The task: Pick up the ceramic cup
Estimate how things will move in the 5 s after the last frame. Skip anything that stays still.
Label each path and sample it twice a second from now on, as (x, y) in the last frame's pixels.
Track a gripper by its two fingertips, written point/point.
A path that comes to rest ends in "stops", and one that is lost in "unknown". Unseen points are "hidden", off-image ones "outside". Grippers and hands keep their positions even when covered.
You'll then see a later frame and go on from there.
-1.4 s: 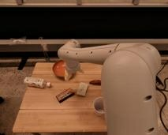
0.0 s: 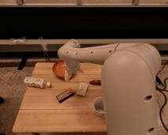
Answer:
white cup: (101, 106) (101, 106) (101, 106) (101, 106) (101, 106) (101, 106) (101, 106) (101, 106) (101, 106) (103, 101) (105, 93)
robot's right gripper: (67, 82)/(81, 74) (67, 82)/(81, 74) (67, 82)/(82, 74) (74, 86)/(89, 79) (71, 96)/(90, 88) (79, 104)/(99, 99) (79, 110)/(99, 107) (81, 111)/(100, 109) (87, 109)/(99, 108) (95, 106)/(96, 106) (97, 96)/(98, 96)

